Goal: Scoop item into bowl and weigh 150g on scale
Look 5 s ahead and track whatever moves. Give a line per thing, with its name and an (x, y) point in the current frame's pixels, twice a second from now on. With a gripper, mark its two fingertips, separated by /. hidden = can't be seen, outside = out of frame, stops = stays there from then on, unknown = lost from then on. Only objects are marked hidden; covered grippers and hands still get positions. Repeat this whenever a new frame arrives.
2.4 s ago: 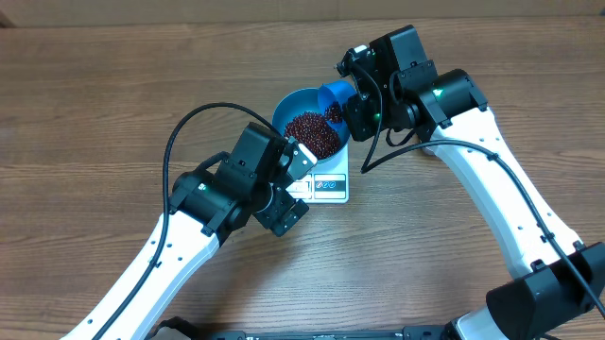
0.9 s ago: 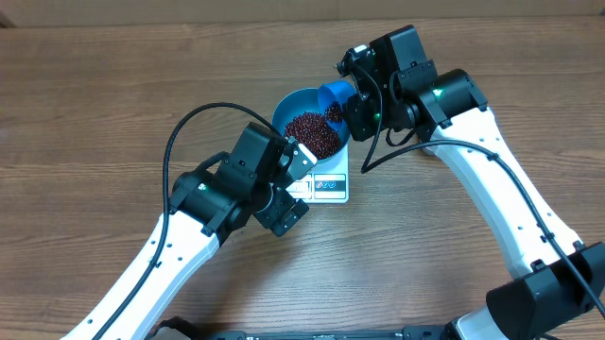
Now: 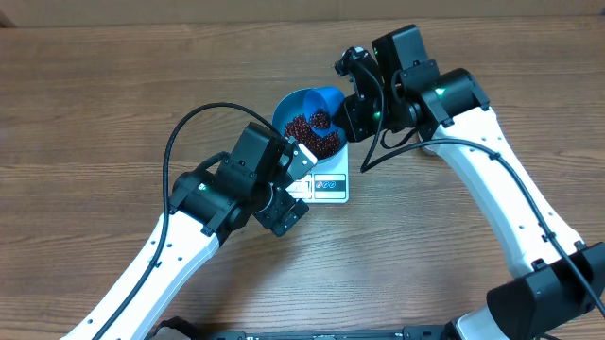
blue plastic scoop: (328, 109) (351, 87) (401, 72) (445, 94) (483, 111) hidden hidden hidden (470, 111) (460, 127) (454, 130)
robot's right gripper: (338, 120)/(338, 120) (364, 95)/(364, 95) (412, 80)/(412, 80) (468, 101)/(468, 101) (489, 119)/(489, 119) (482, 117)/(482, 117) (476, 118)/(476, 118) (472, 115)/(472, 115) (479, 112)/(479, 112) (456, 131)/(456, 131) (450, 127)/(460, 134)

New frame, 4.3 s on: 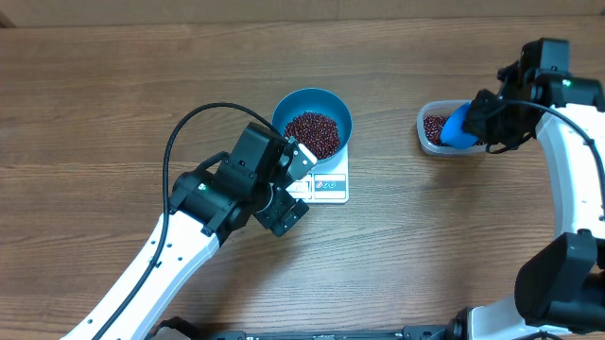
blue plastic scoop: (462, 126) (457, 129) (451, 132) stops
robot's right gripper: (464, 130)/(464, 130) (453, 129)/(455, 130) (445, 126)/(465, 139) (450, 128)/(474, 143) (469, 94)/(510, 118) (483, 95)/(529, 120) stops

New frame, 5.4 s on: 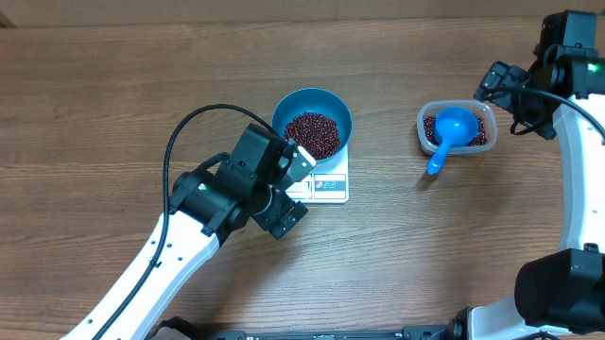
robot's left gripper: (260, 173)/(295, 210) (261, 162)/(297, 199) (266, 144)/(303, 181) (269, 150)/(307, 191) (256, 152)/(295, 201) (224, 166)/(271, 207) (182, 183)/(239, 203) (157, 184)/(215, 192) (152, 196)/(205, 196) (150, 200)/(202, 199) (150, 200)/(202, 199)

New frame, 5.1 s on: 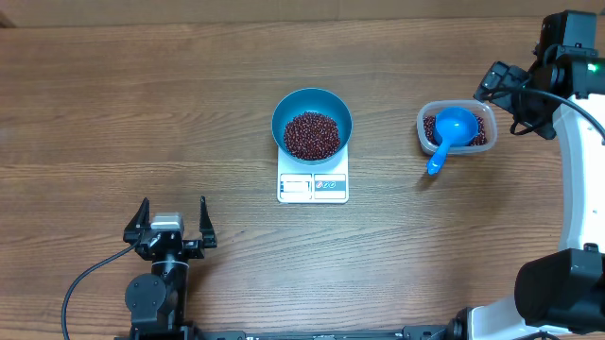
robot's right gripper: (483, 95)/(530, 120) (483, 95)/(529, 120) (485, 96)/(533, 120) (488, 87)/(535, 110) outside/(561, 14) (472, 23)/(524, 36) (461, 112)/(514, 118) (453, 176)/(504, 177) (444, 190)/(496, 188) stops

